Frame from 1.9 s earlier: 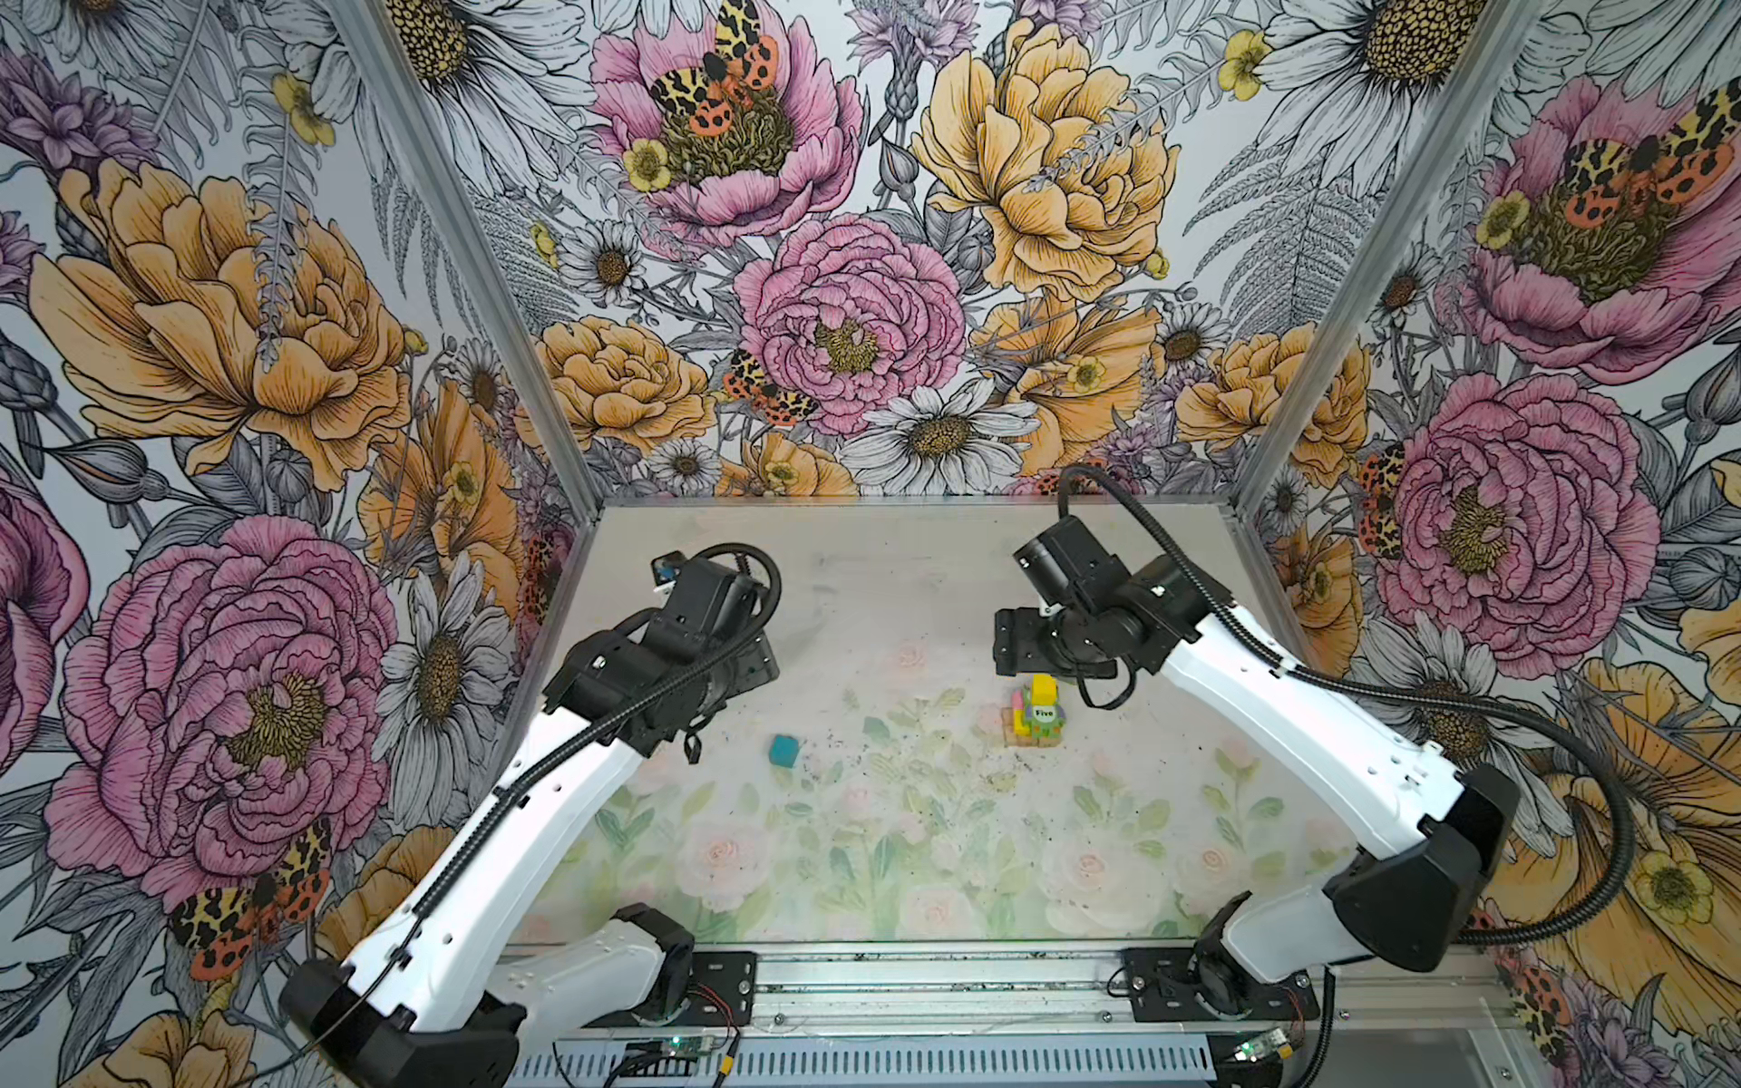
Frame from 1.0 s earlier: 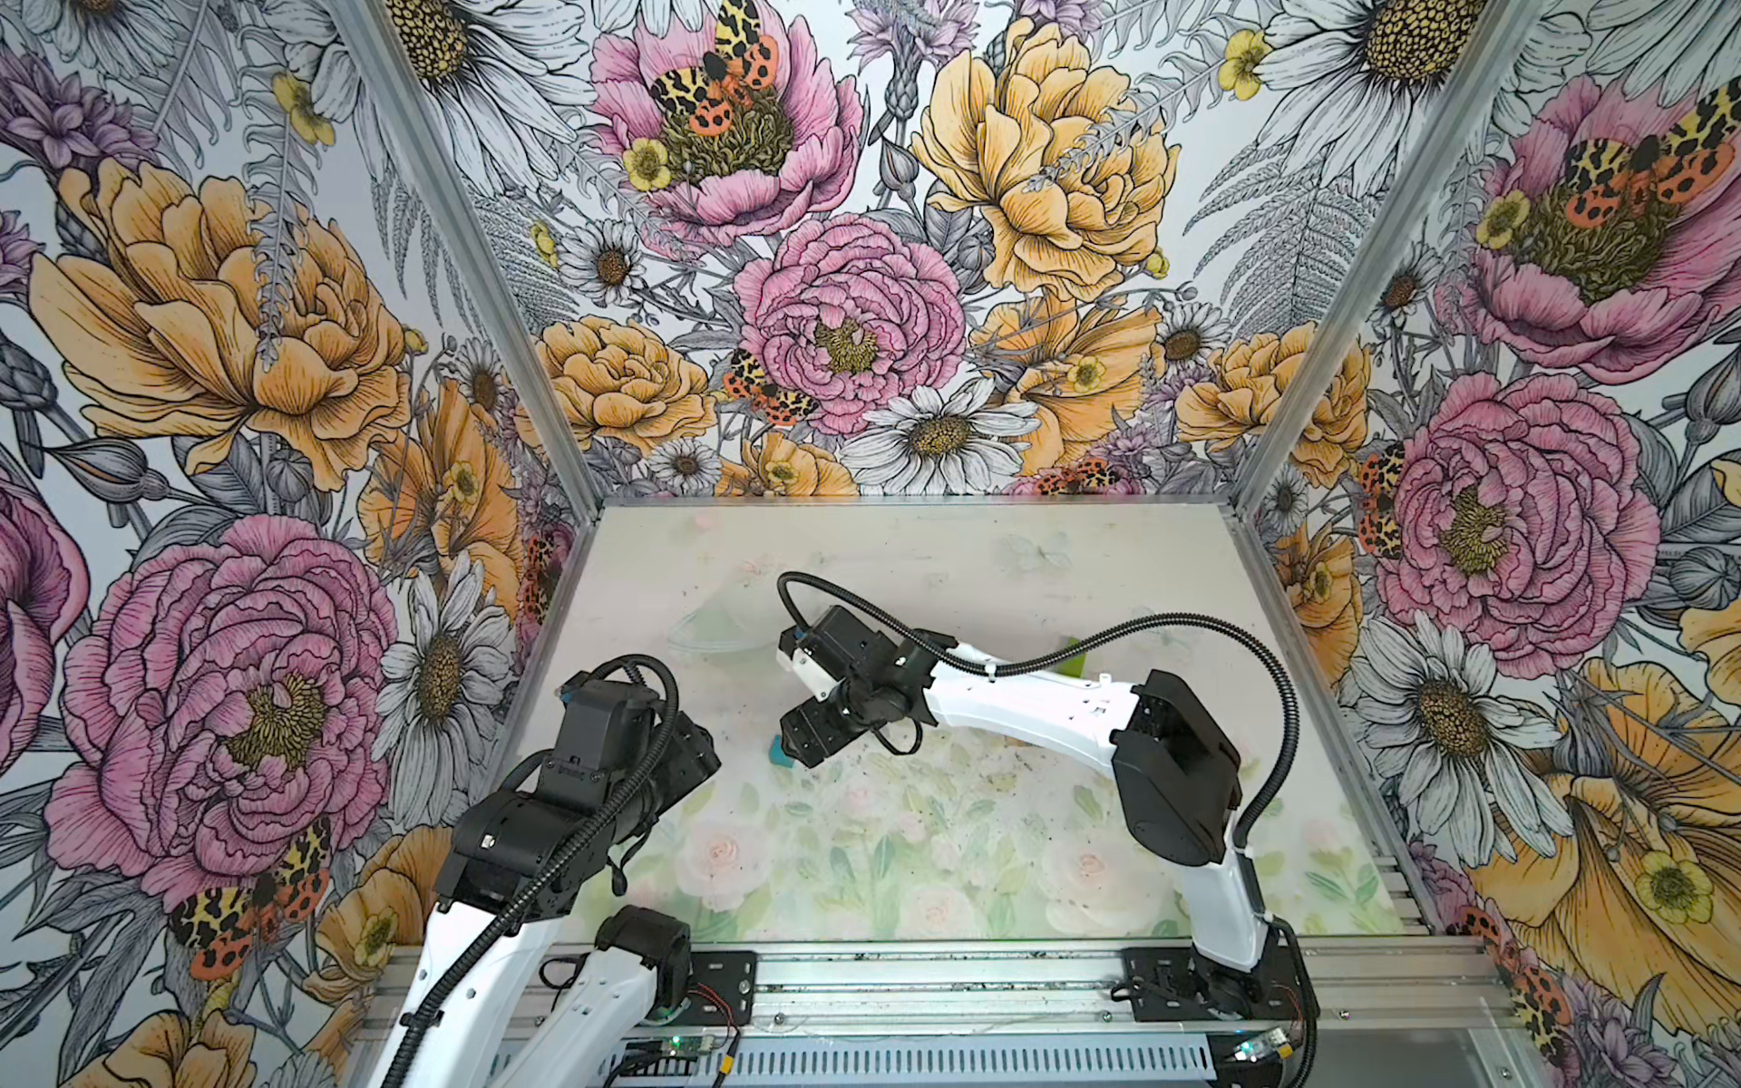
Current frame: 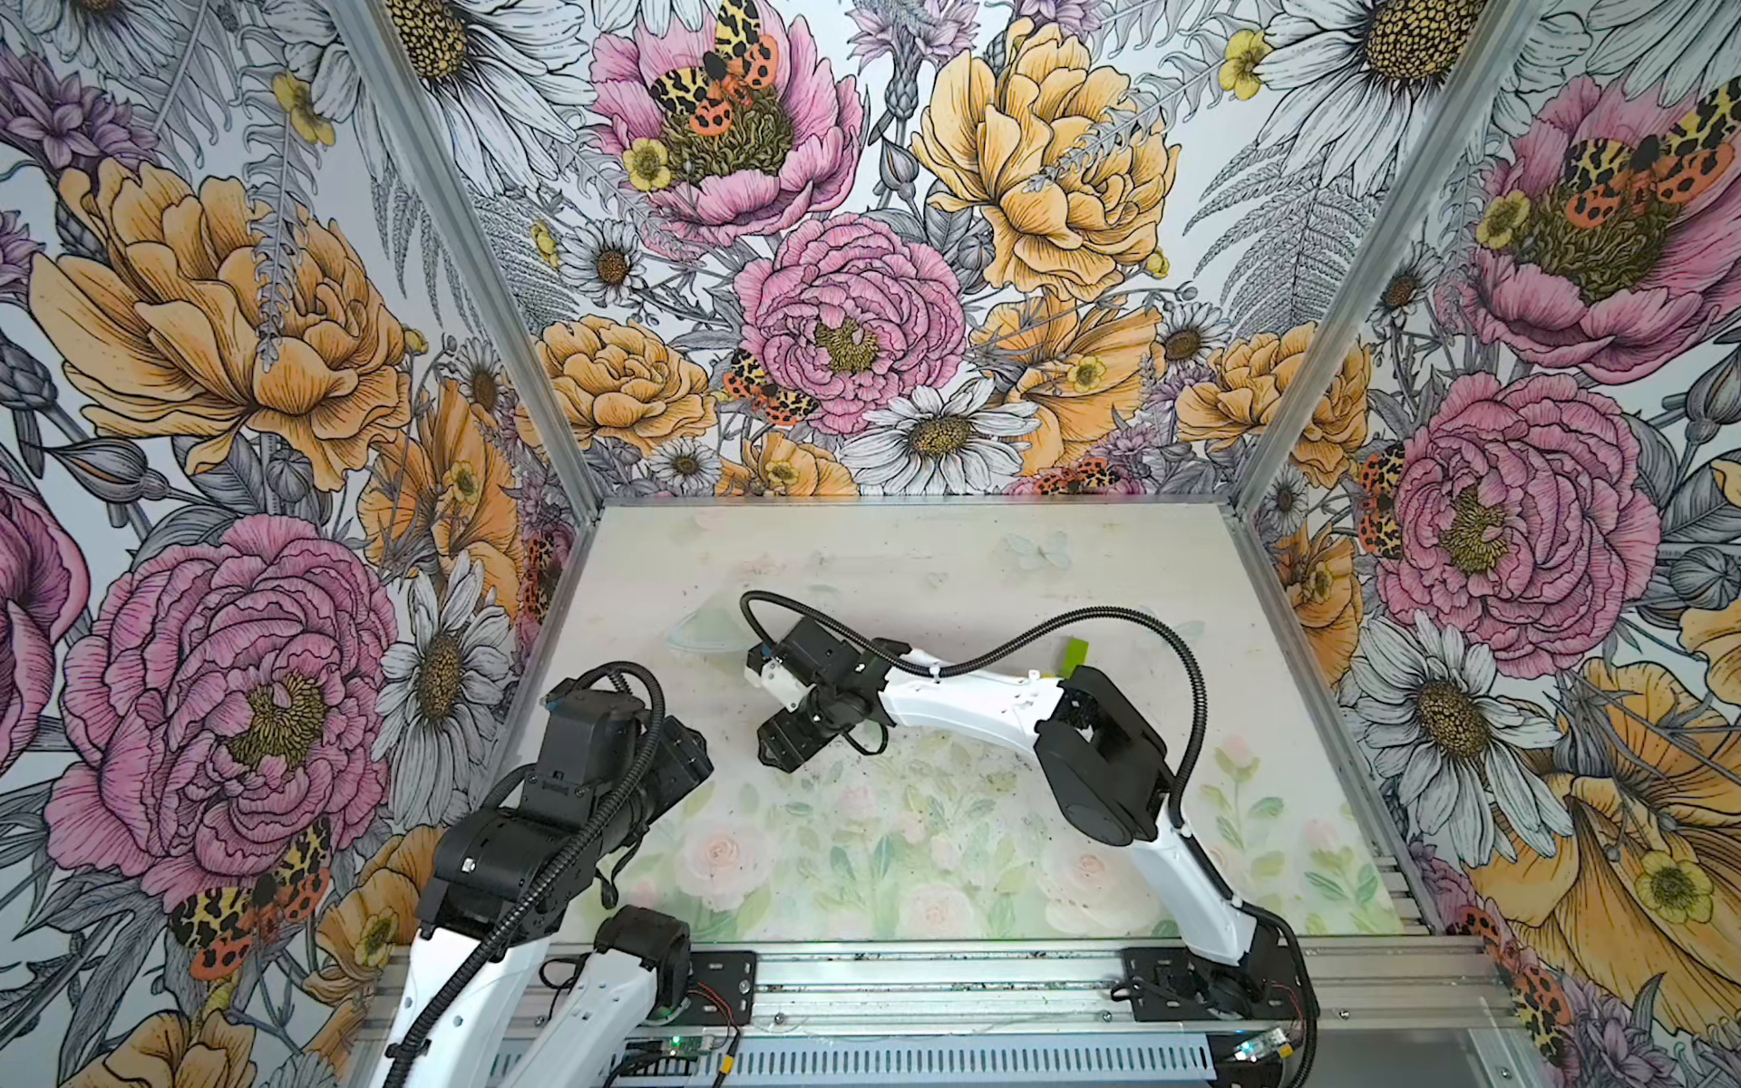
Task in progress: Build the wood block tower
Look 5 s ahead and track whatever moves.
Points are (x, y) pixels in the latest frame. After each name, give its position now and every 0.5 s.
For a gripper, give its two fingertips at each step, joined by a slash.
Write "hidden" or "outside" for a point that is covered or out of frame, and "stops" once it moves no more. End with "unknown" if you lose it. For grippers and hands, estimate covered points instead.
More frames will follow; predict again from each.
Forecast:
left gripper: (702, 778)/(683, 748) (702, 778)/(683, 748) (702, 778)/(683, 748) (707, 762)/(688, 732) (710, 756)/(691, 726) (707, 748)/(688, 718) (705, 748)/(685, 718) (708, 741)/(688, 710) (720, 706)/(699, 671) (734, 658)/(713, 622) (801, 613)/(785, 575)
right gripper: (786, 767)/(770, 743) (794, 770)/(775, 745) (815, 767)/(793, 743) (827, 775)/(805, 751) (813, 756)/(789, 732) (813, 756)/(792, 732) (814, 753)/(795, 731) (816, 750)/(797, 728) (825, 734)/(807, 712) (883, 684)/(868, 659) (971, 705)/(965, 678)

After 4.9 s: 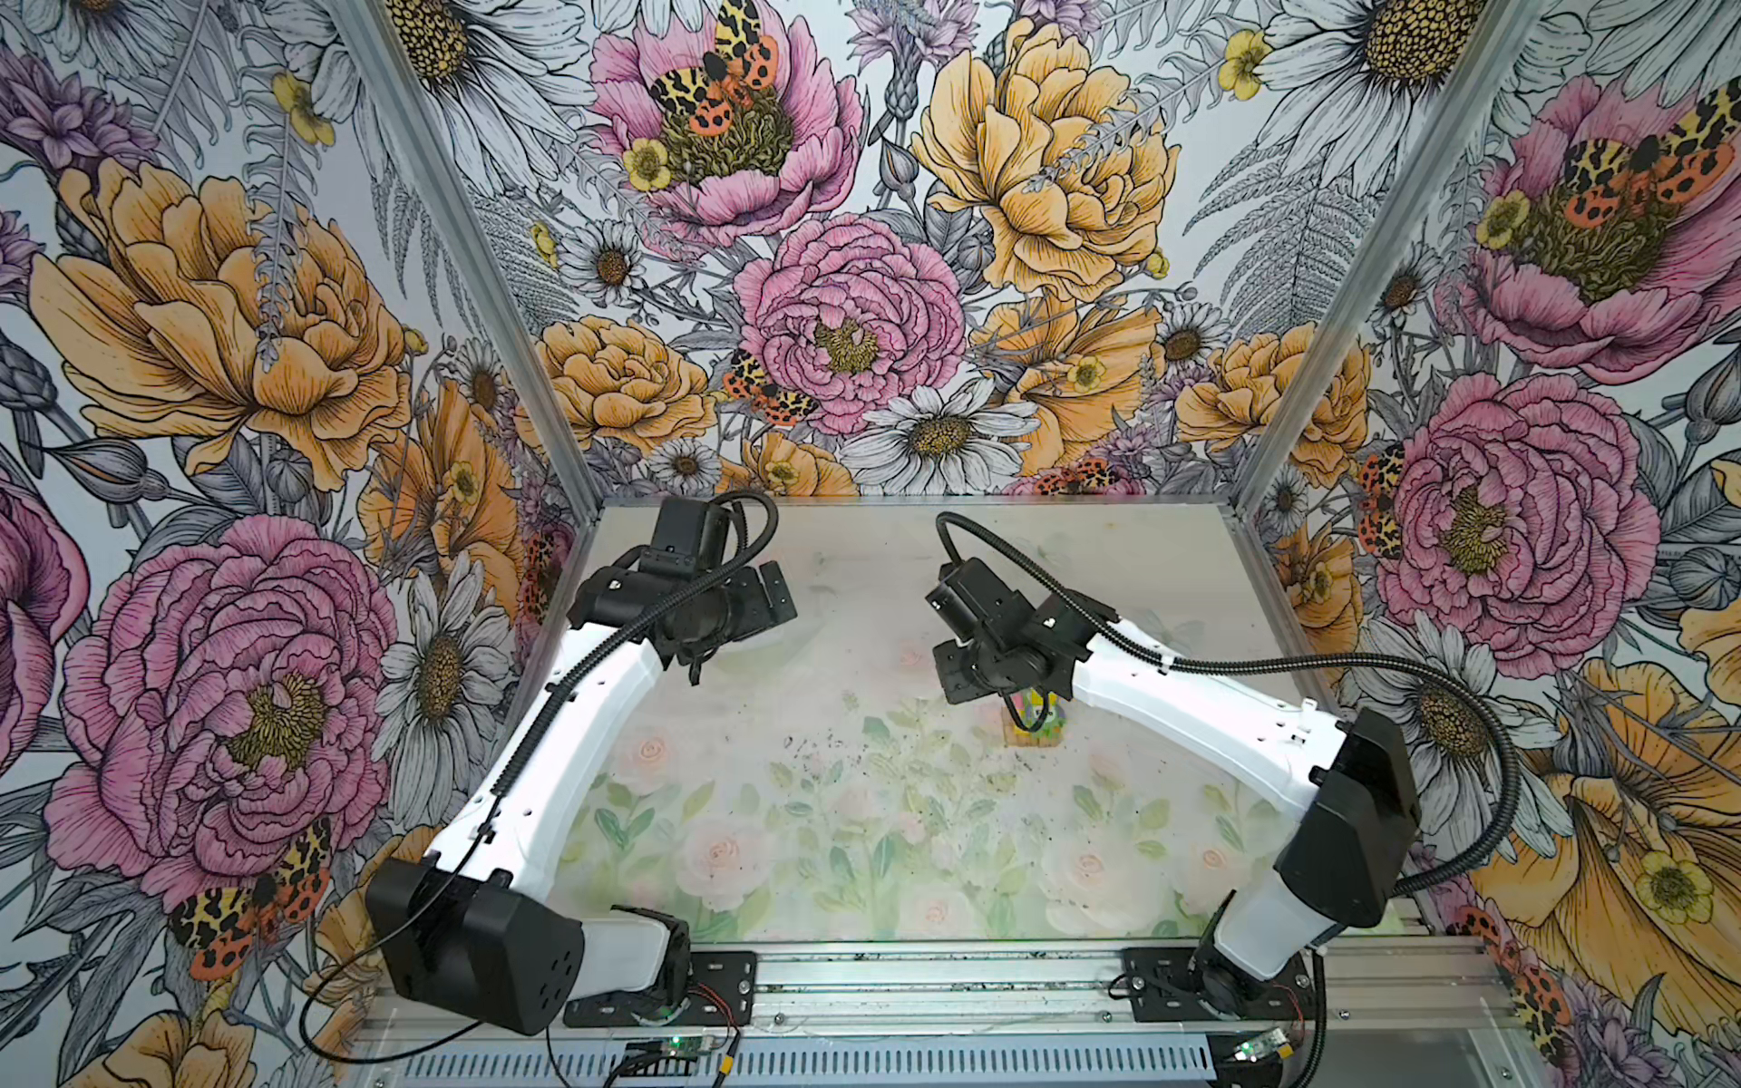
left gripper: (792, 617)/(775, 579) (825, 603)/(812, 565) (845, 596)/(834, 558) (850, 591)/(839, 553) (853, 586)/(842, 548) (856, 580)/(845, 542) (857, 574)/(846, 536) (863, 557)/(852, 521) stops
right gripper: (958, 699)/(949, 672) (1010, 723)/(1007, 696) (1034, 733)/(1034, 706) (1035, 730)/(1035, 703) (1038, 729)/(1038, 702) (1039, 729)/(1039, 702) (1034, 734)/(1034, 694) (1045, 681)/(1049, 642) (1057, 665)/(1062, 627) (1077, 681)/(1083, 644) (1070, 714)/(1075, 679)

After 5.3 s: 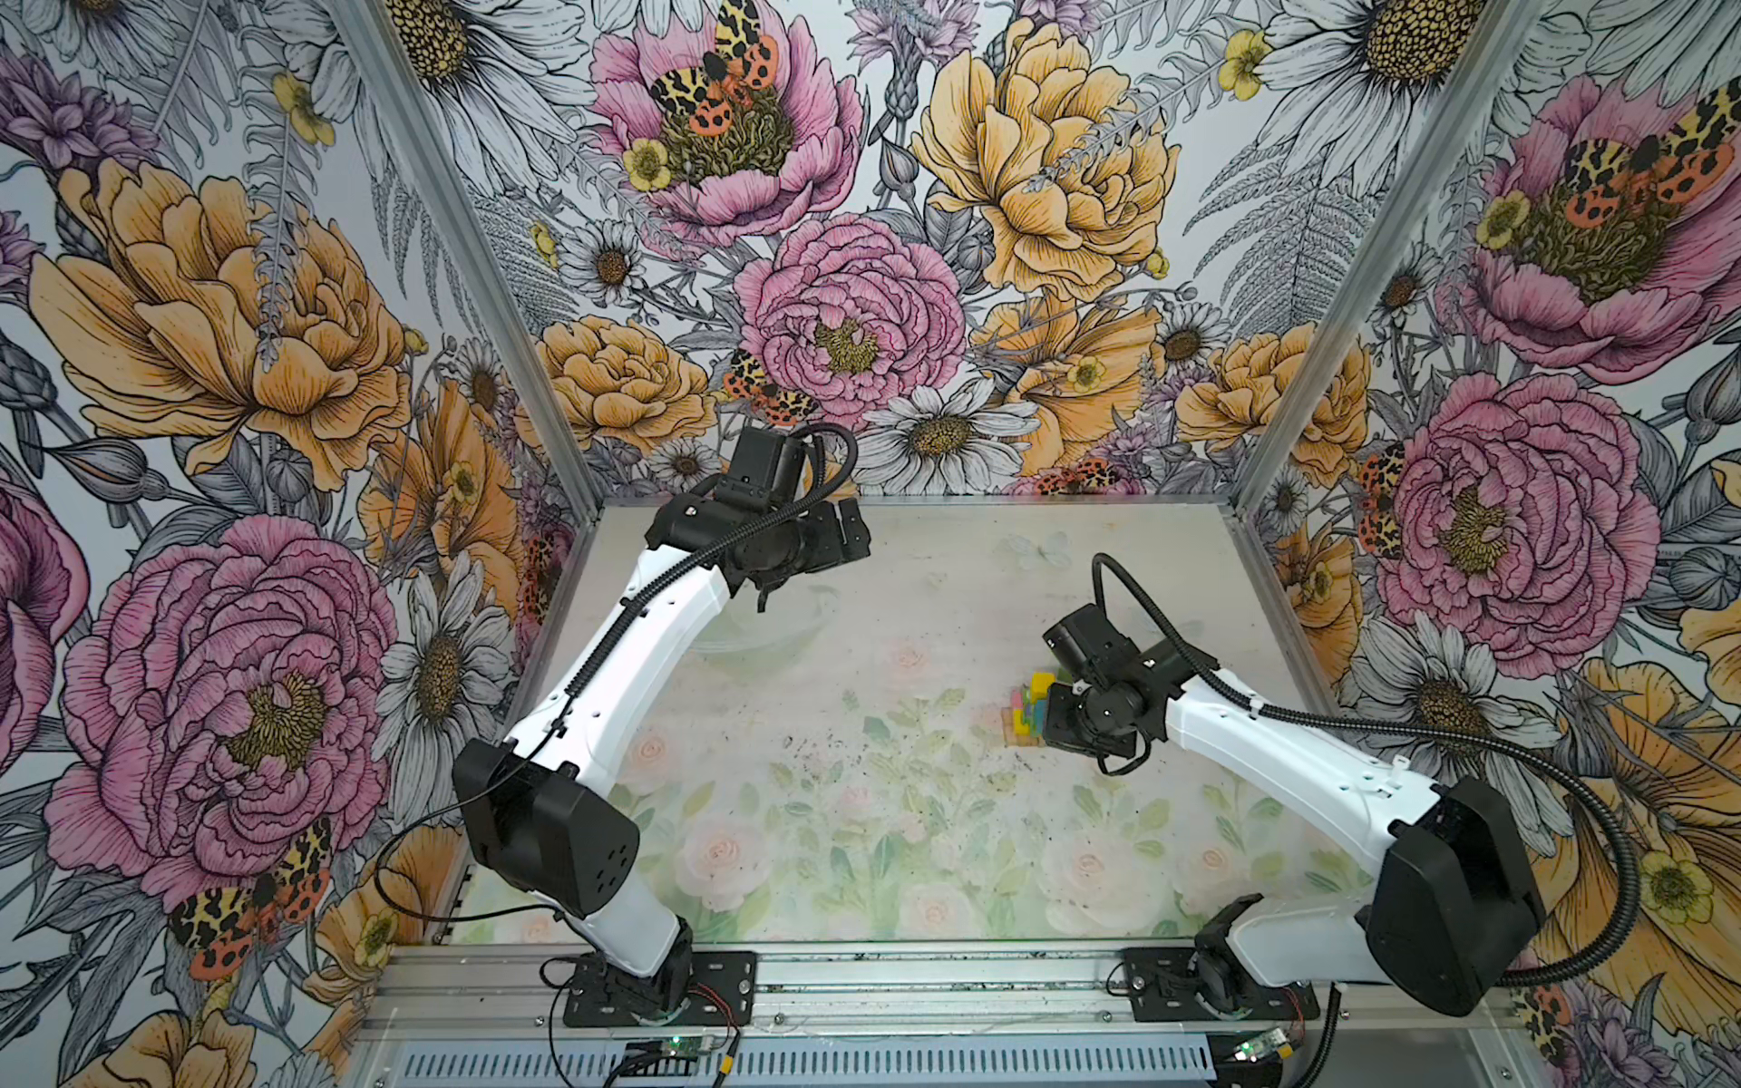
left gripper: (868, 555)/(860, 520) (868, 555)/(857, 517) (868, 555)/(857, 517) (893, 559)/(886, 530) (925, 588)/(924, 578) (920, 613)/(920, 608) (915, 603)/(915, 598) (913, 597)/(913, 592) (911, 593)/(911, 588) (903, 615)/(903, 607) (901, 616)/(901, 608)
right gripper: (1050, 743)/(1055, 707) (1043, 736)/(1048, 701) (1036, 732)/(1042, 696) (1081, 670)/(1070, 645) (1099, 666)/(1057, 654) (1097, 654)/(1060, 647) (1092, 658)/(1063, 652) (1098, 651)/(1071, 646) (1107, 642)/(1080, 636) (1094, 634)/(1064, 628) (1084, 656)/(1054, 652)

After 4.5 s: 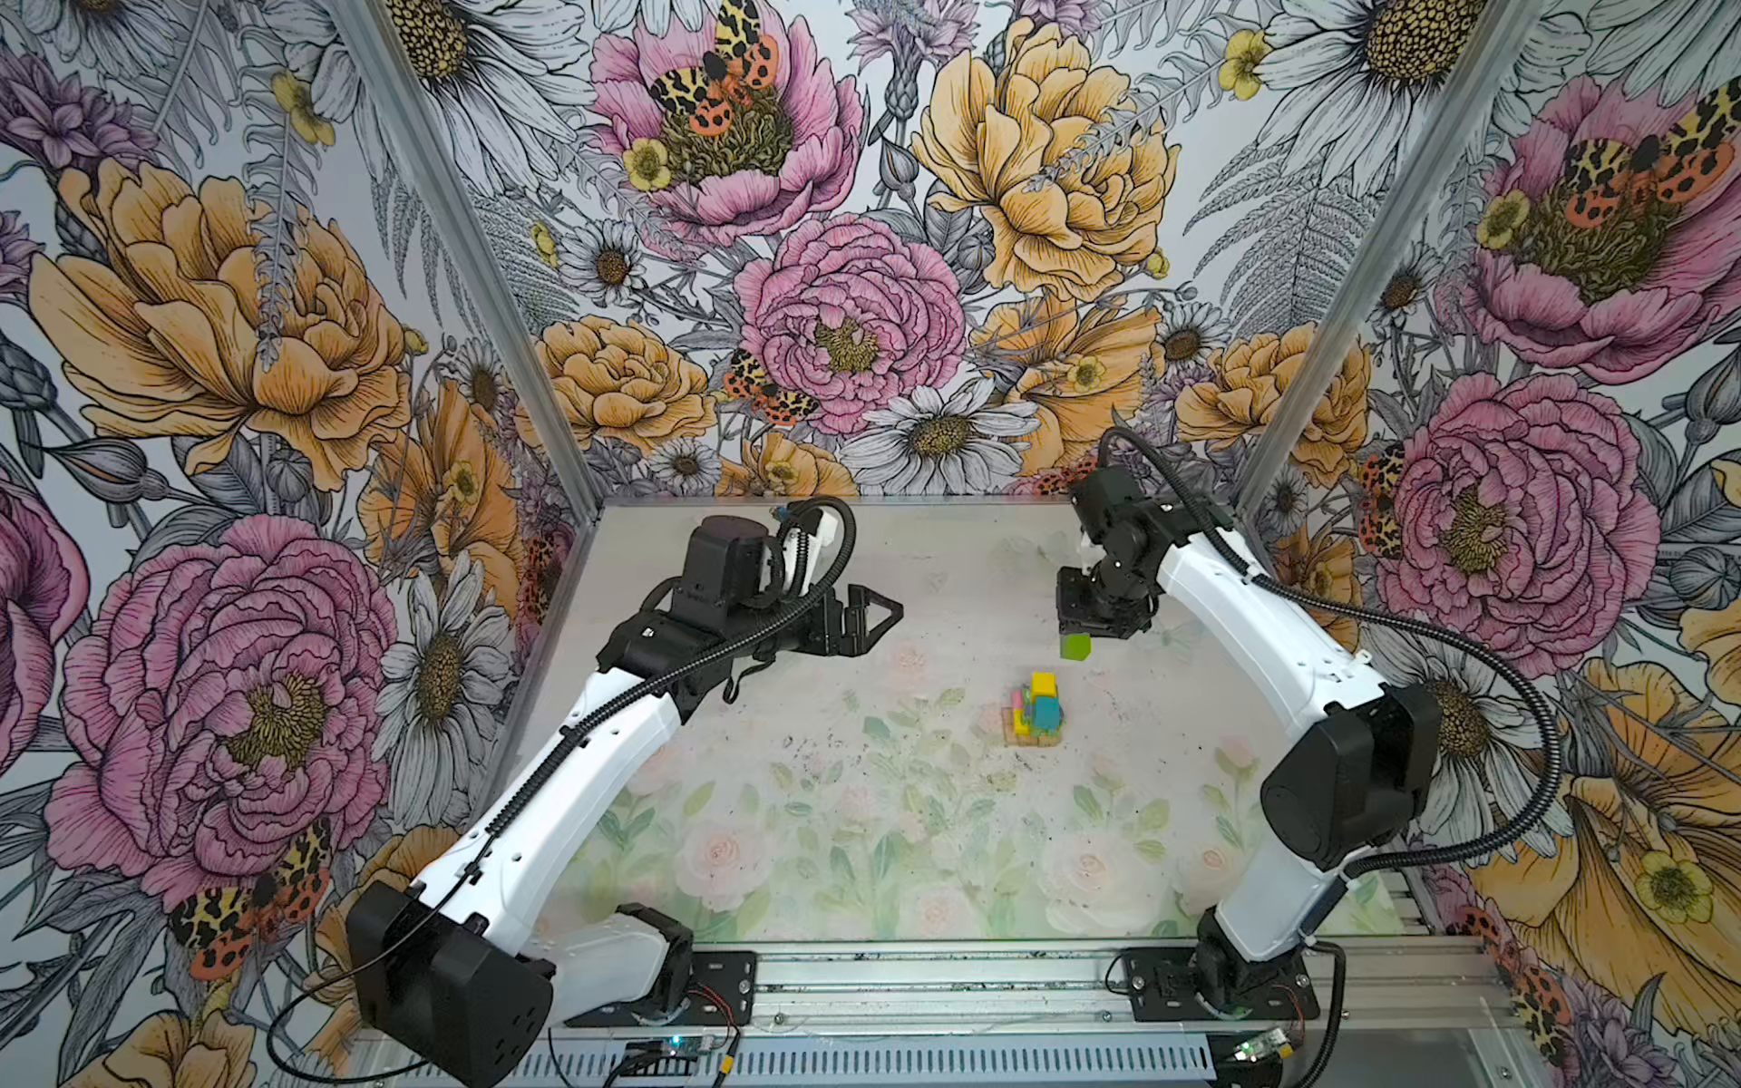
green rectangular block: (1077, 636) (1067, 660) (1057, 683) stops
left gripper: (903, 615)/(903, 607) (901, 616)/(901, 608) (898, 617)/(898, 609) (899, 614)/(899, 608) (900, 610)/(900, 605) (895, 602)/(895, 597) (786, 594)/(773, 580) (730, 623)/(700, 618) (721, 629)/(682, 627) (718, 627)/(670, 626) (715, 626)/(661, 626)
right gripper: (1094, 634)/(1064, 628) (1084, 656)/(1054, 652) (1074, 678)/(1044, 675) (1069, 684)/(1039, 682) (1067, 687)/(1038, 684) (1077, 672)/(1024, 668) (1139, 618)/(1128, 585) (1169, 687)/(1177, 650) (1158, 697)/(1177, 668) (1140, 685)/(1173, 664) (1126, 675)/(1170, 661)

